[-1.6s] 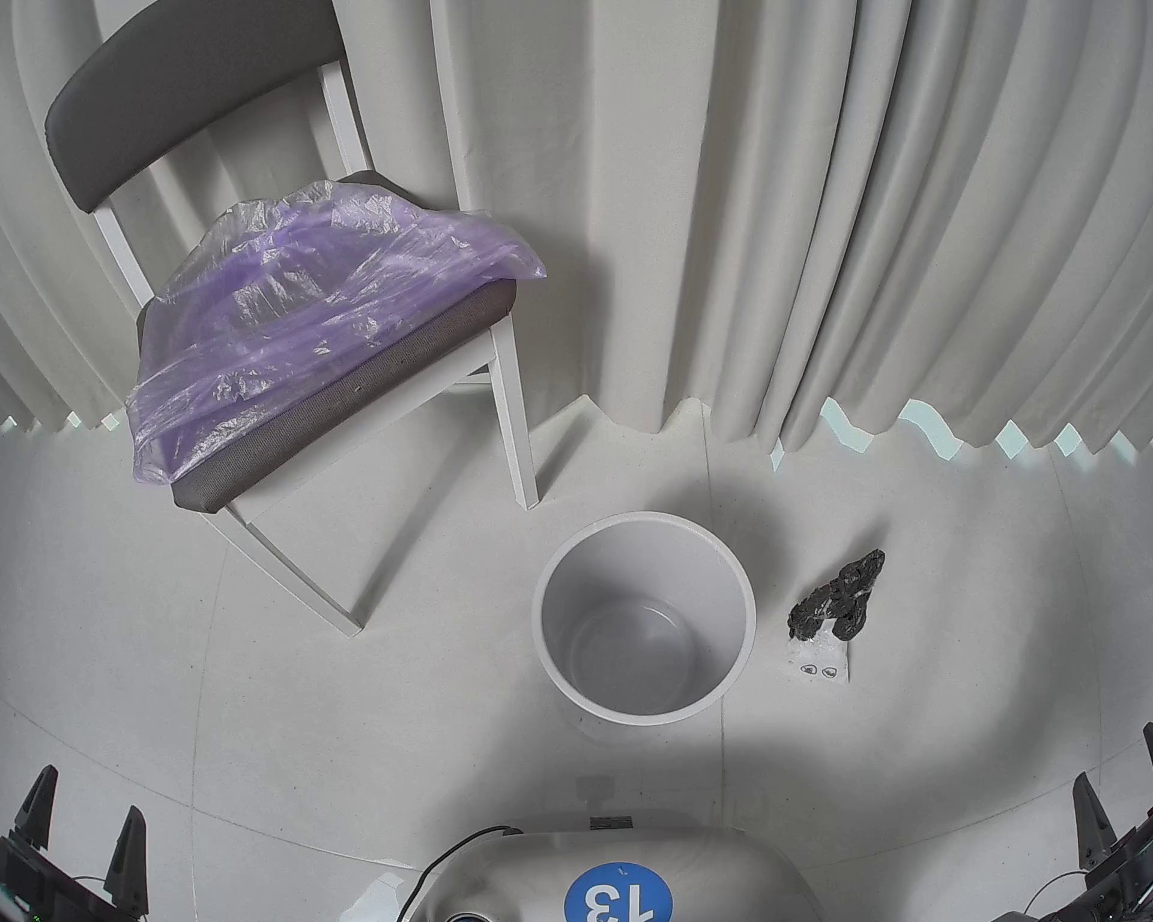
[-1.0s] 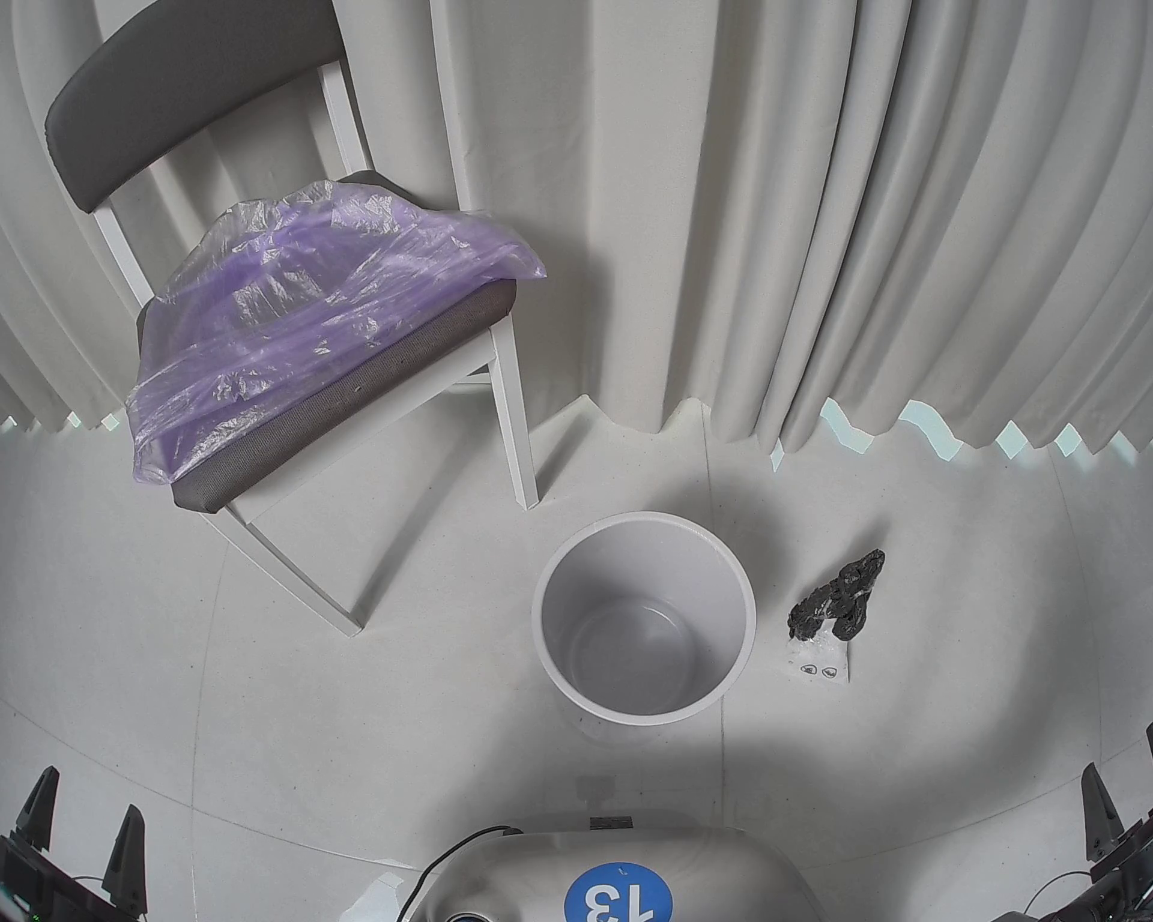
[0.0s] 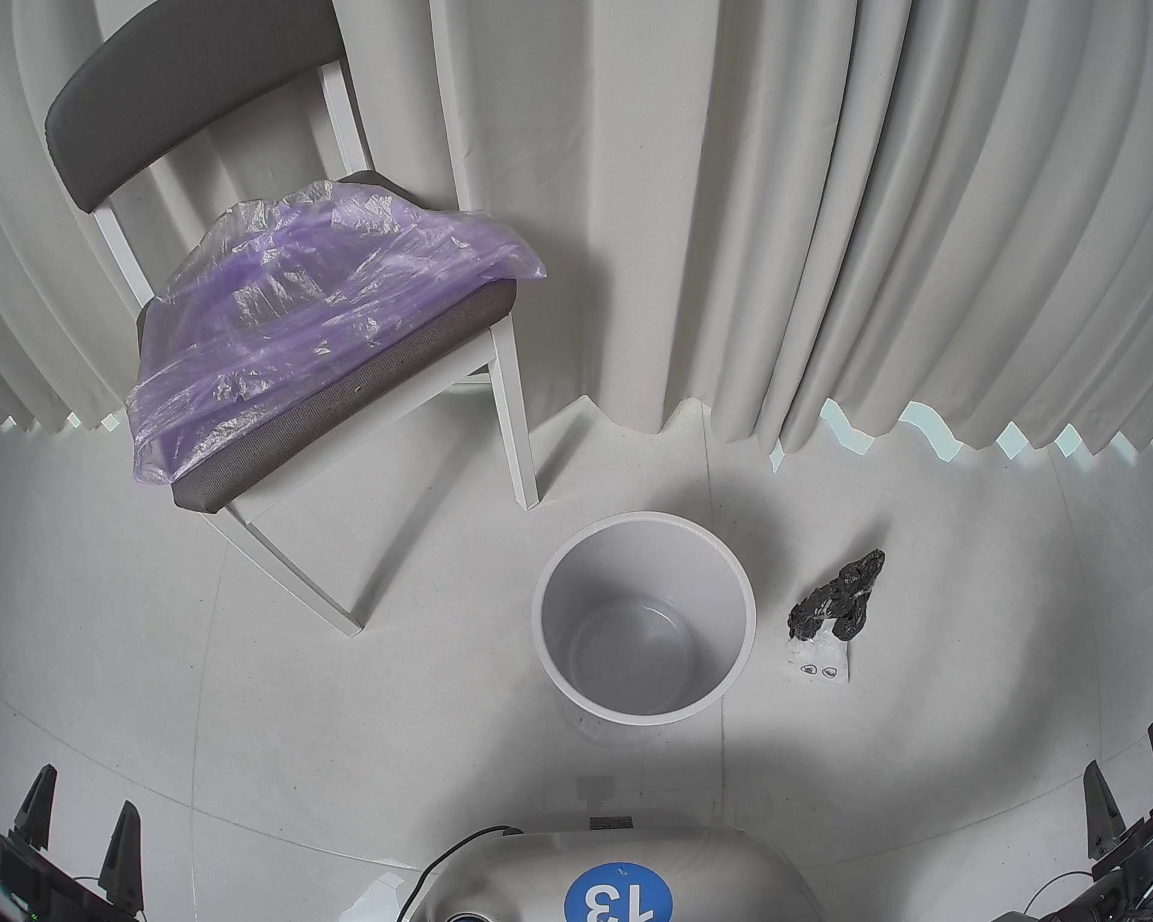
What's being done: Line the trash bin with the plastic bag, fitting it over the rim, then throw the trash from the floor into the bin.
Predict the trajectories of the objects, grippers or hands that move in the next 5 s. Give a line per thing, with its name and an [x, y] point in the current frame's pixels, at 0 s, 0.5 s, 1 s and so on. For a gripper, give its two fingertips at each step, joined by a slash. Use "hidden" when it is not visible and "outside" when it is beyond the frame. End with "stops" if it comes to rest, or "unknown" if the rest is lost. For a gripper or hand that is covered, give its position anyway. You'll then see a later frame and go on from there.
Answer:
purple plastic bag: [310, 313] [310, 313] [310, 313] [310, 313] [310, 313] [310, 313] [310, 313] [309, 312] [307, 306] [314, 291] [336, 264]
robot's left gripper: [57, 786]/[135, 825] outside/[45, 766] outside/[37, 717] outside/[54, 608] [45, 470]/[127, 532] [73, 442]/[151, 498] [80, 428]/[154, 478] [92, 409]/[157, 451] [118, 410]/[122, 412] [126, 313]/[131, 315] [171, 219]/[177, 220]
robot's right gripper: [1097, 762]/outside [1108, 754]/outside outside [1151, 386]/outside [1141, 327]/outside [1133, 317]/[1148, 352] [1142, 282]/[1152, 328] [1148, 271]/outside [1126, 275]/[1135, 324] [1057, 304]/[1089, 334] [981, 272]/[1033, 302]

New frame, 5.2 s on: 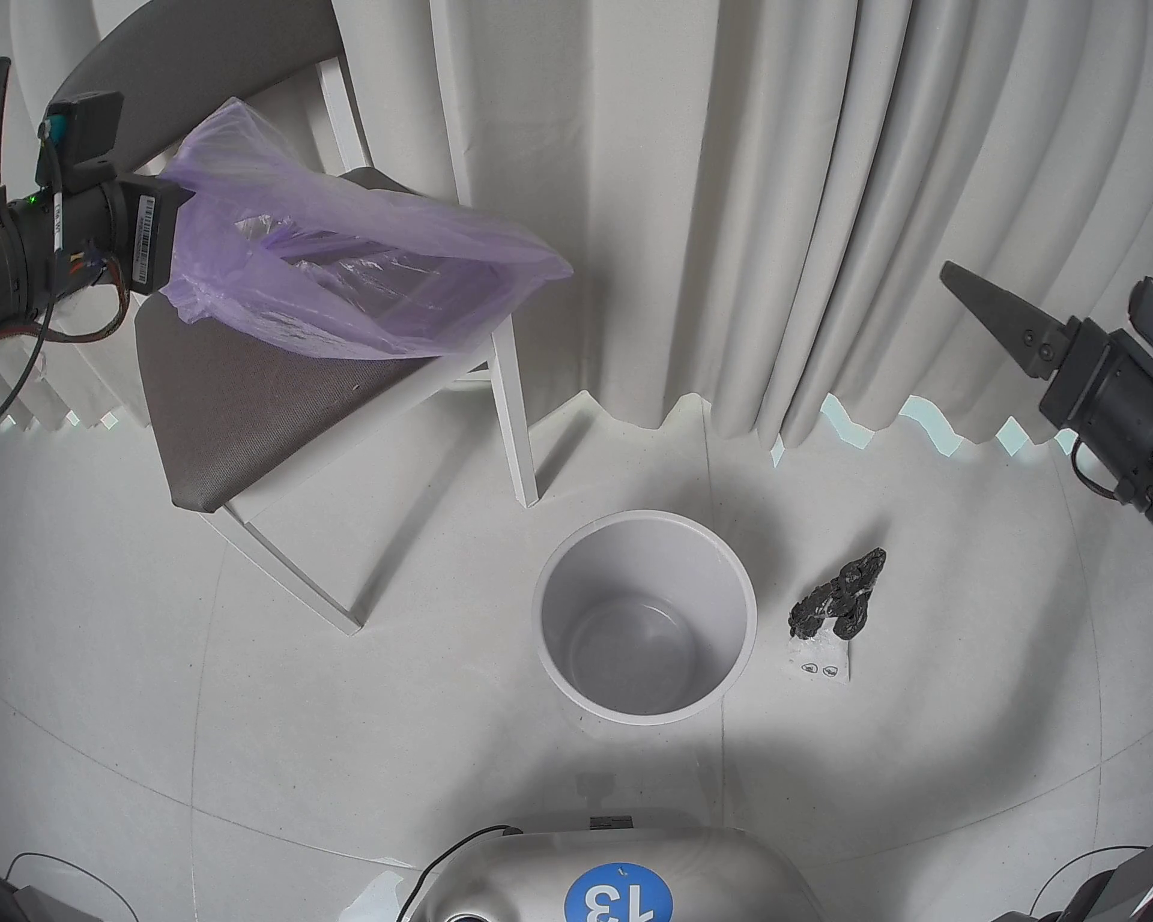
purple plastic bag: [346, 254] [360, 258] [353, 278] [330, 315] [299, 362] [286, 369] [286, 365] [284, 359] [278, 362] [277, 370] [309, 381]
robot's left gripper: [181, 197]/[186, 199] [188, 176]/[194, 177] [172, 172]/[177, 173] [131, 165]/[136, 165] [132, 146]/[137, 146] [133, 142]/[138, 142] [142, 127]/[148, 127] [134, 122]/[139, 122] [144, 115]/[150, 115] [147, 125]/[152, 125] [150, 132]/[155, 131]
robot's right gripper: [929, 270]/[988, 299] [856, 322]/[928, 336] [806, 400]/[885, 398] [699, 511]/[785, 491] [635, 612]/[725, 575] [570, 652]/[678, 607] [512, 694]/[632, 650] [486, 704]/[610, 663] [404, 694]/[525, 664] [413, 623]/[530, 608] [496, 625]/[502, 624]

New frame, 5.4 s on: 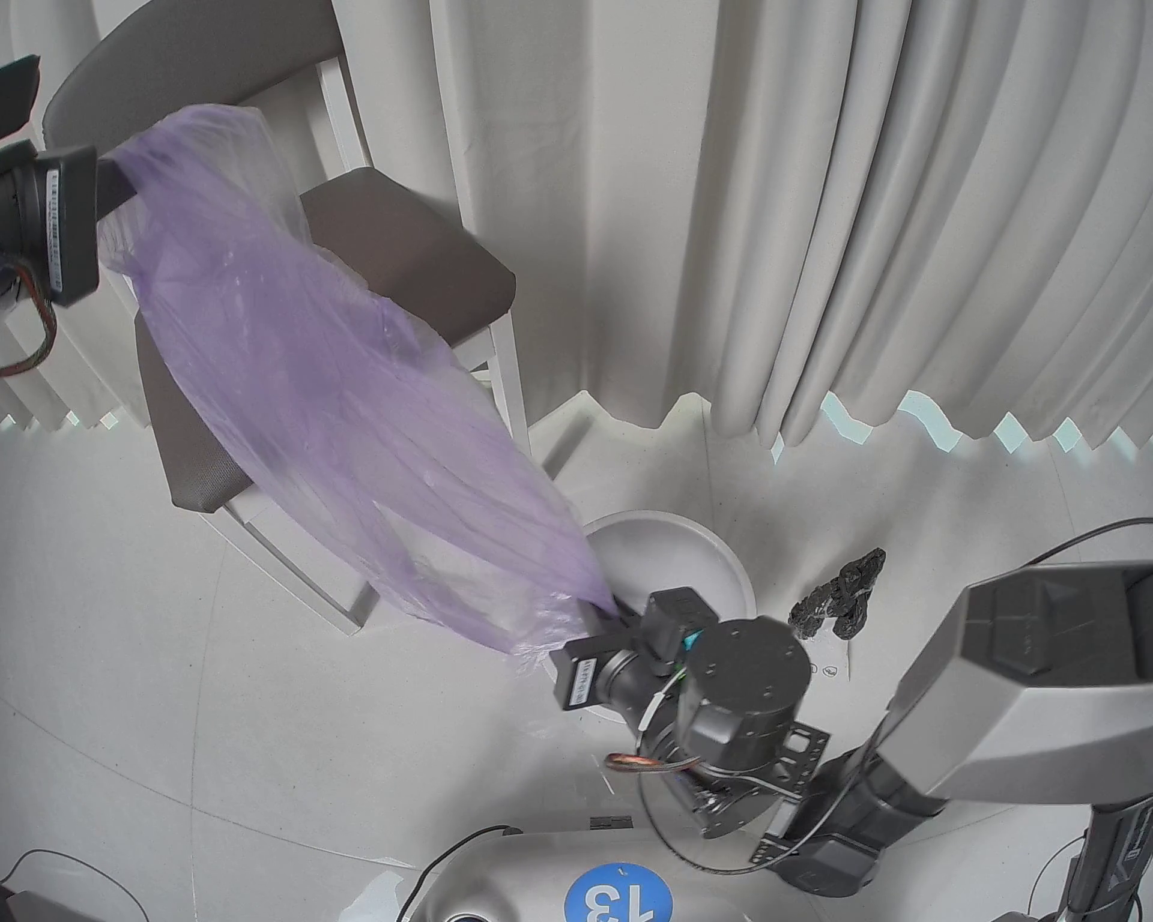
purple plastic bag: [340, 389] [427, 461] [508, 526] [572, 573] [637, 621] [690, 656] [699, 642] [708, 628] [694, 633] stops
robot's left gripper: [156, 185]/[161, 186] [201, 279]/[206, 282] [274, 436]/[280, 441] [415, 507]/[422, 512] [537, 576]/[544, 580] [606, 582]/[612, 585] [618, 595]/[623, 597] [605, 611]/[610, 612] [601, 634]/[606, 635] [596, 628]/[600, 628] [550, 615]/[553, 615]
robot's right gripper: [595, 586]/[601, 585] [723, 575]/[728, 575] [810, 565]/[815, 564] [842, 583]/[847, 581] [821, 582]/[825, 578] [778, 605]/[782, 599] [765, 575]/[769, 571] [798, 551]/[802, 549] [772, 569]/[776, 567] [792, 571]/[796, 570] [838, 557]/[841, 556]

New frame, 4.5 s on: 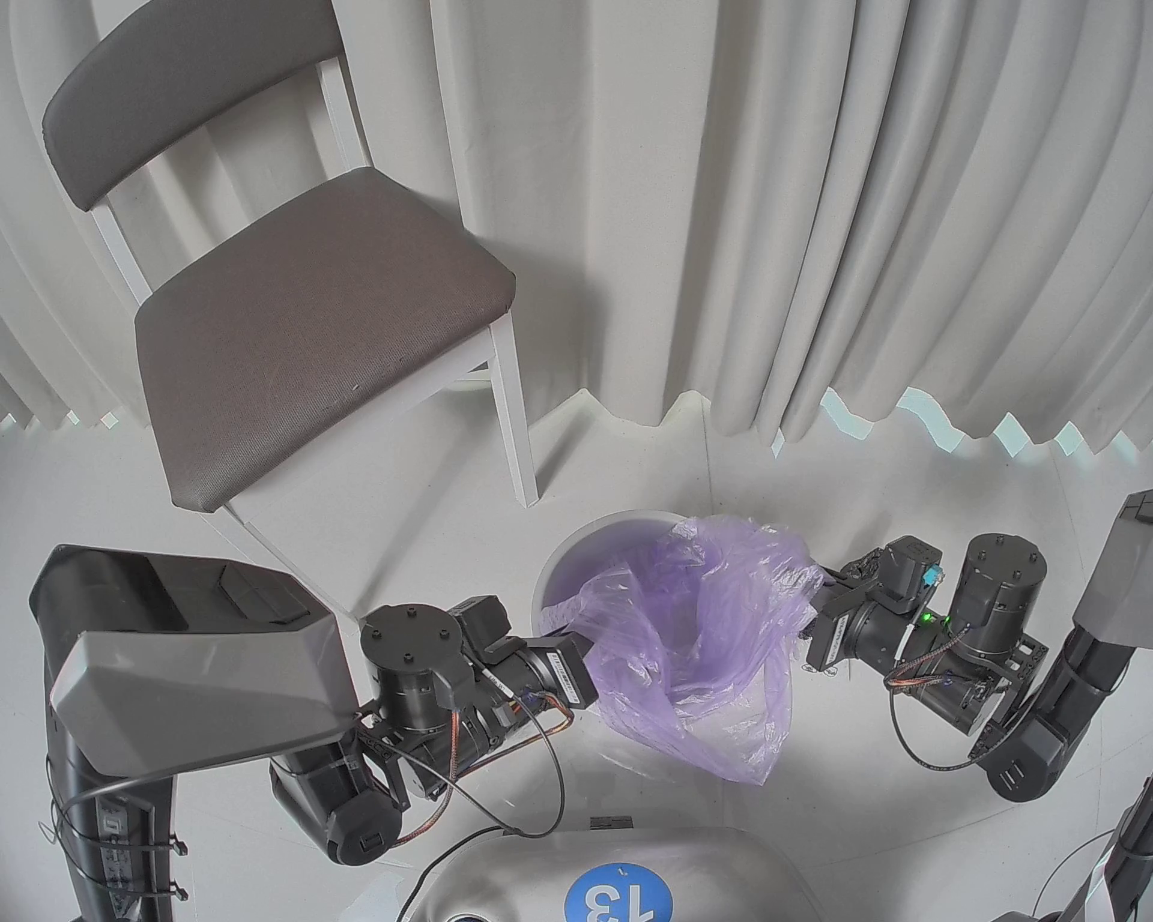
purple plastic bag: [694, 636] [694, 632] [692, 634] [687, 644] [682, 653] [677, 655] [670, 653] [642, 649] [618, 643] [607, 639] [578, 647]
robot's left gripper: [596, 628]/[600, 628] [550, 615]/[553, 615] [496, 652]/[500, 651] [471, 661]/[475, 662] [475, 676]/[479, 677] [501, 690]/[505, 691] [507, 682]/[511, 683] [487, 669]/[490, 670] [496, 670]/[500, 671] [503, 676]/[508, 677] [492, 693]/[496, 694]
robot's right gripper: [792, 571]/[796, 570] [838, 557]/[841, 556] [868, 561]/[872, 560] [896, 581]/[900, 579] [900, 606]/[903, 604] [869, 627]/[872, 626] [844, 611]/[848, 609] [793, 601]/[797, 600] [694, 628]/[698, 627] [659, 642]/[663, 641] [616, 666]/[619, 665]

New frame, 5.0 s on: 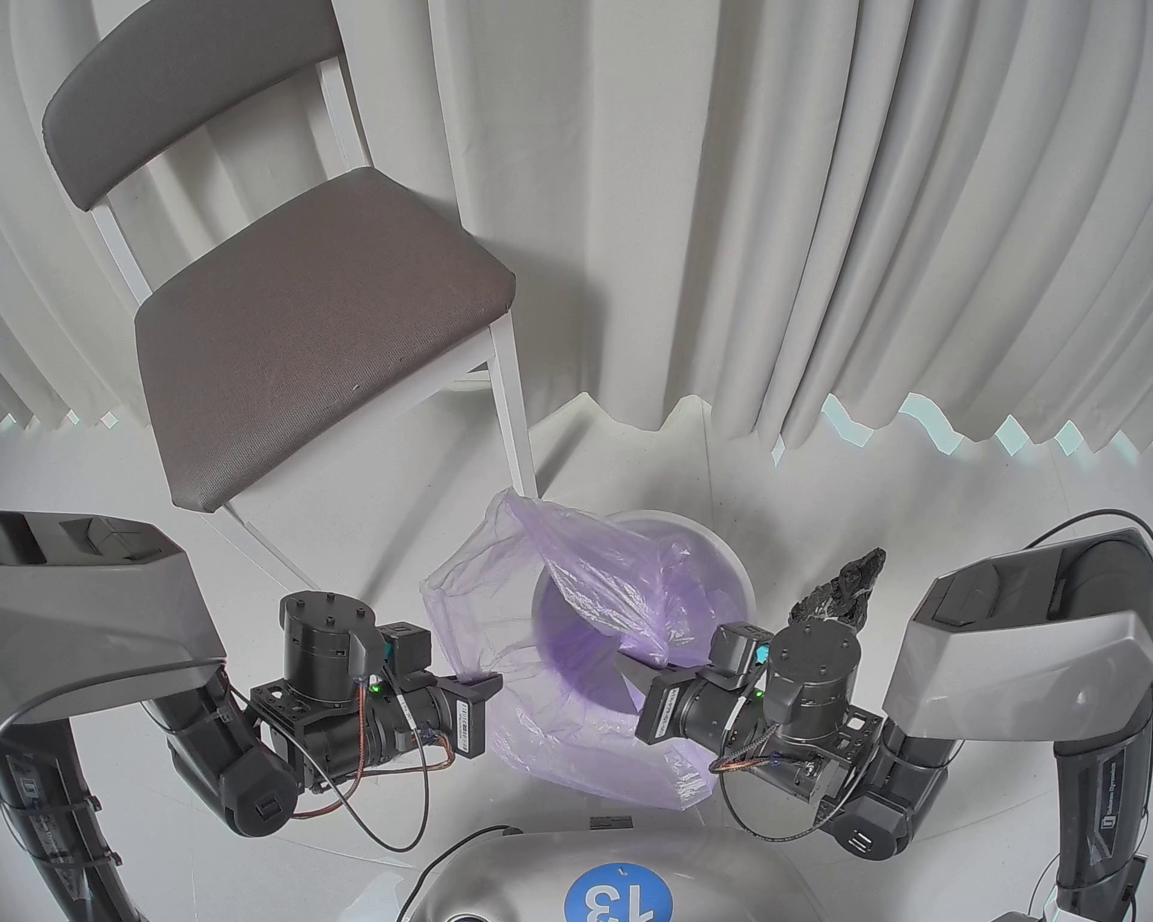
purple plastic bag: [578, 647] [603, 647] [627, 647] [632, 645] [632, 644] [631, 648] [613, 639] [589, 633] [579, 633] [608, 633] [621, 644]
robot's left gripper: [492, 693]/[496, 694] [509, 695]/[513, 697] [515, 703]/[519, 704] [487, 684]/[491, 686] [488, 683]/[492, 684] [491, 685]/[495, 686] [471, 662]/[475, 663] [462, 655]/[466, 656] [465, 661]/[469, 662] [475, 676]/[479, 678] [470, 692]/[474, 694]
robot's right gripper: [616, 666]/[619, 665] [668, 656]/[672, 655] [747, 600]/[751, 599] [787, 591]/[791, 590] [782, 594]/[786, 592] [778, 628]/[782, 627] [736, 627]/[739, 626] [587, 614]/[591, 612] [636, 614]/[640, 612] [730, 568]/[734, 567] [784, 591]/[787, 589]

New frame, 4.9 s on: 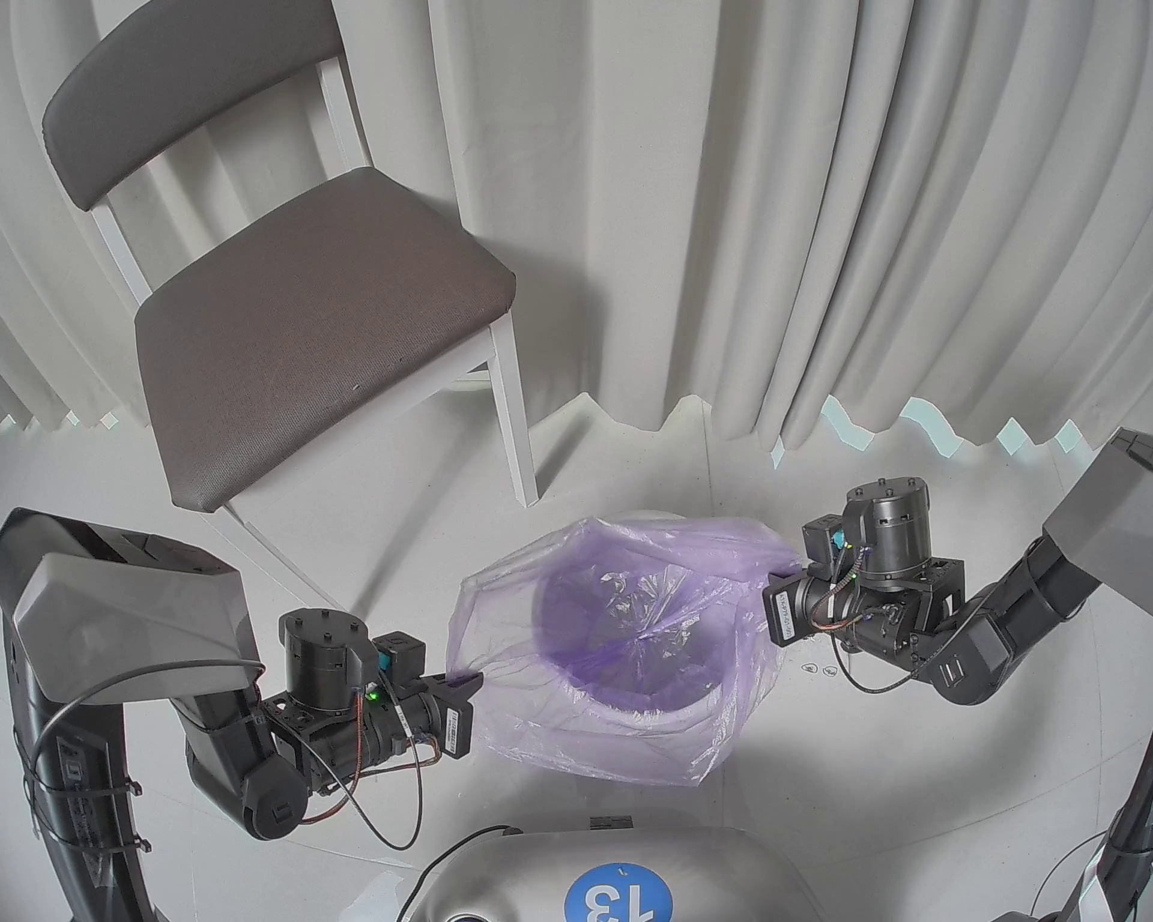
purple plastic bag: [620, 643] [625, 646] [629, 647] [629, 638] [629, 630] stops
robot's left gripper: [472, 691]/[476, 693] [477, 691]/[481, 693] [481, 702]/[484, 704] [486, 693]/[489, 694] [485, 652]/[489, 652] [485, 647]/[489, 648] [481, 643]/[485, 644] [446, 642]/[522, 657] [438, 645]/[516, 667] [431, 644]/[511, 677] [426, 639]/[506, 674]
robot's right gripper: [777, 584]/[781, 582] [784, 601]/[788, 599] [772, 595]/[775, 593] [775, 589]/[778, 588] [783, 573]/[787, 571] [762, 590]/[834, 559] [792, 584]/[869, 536] [816, 557]/[897, 507] [790, 560]/[873, 497] [753, 566]/[835, 492] [674, 605]/[741, 512]

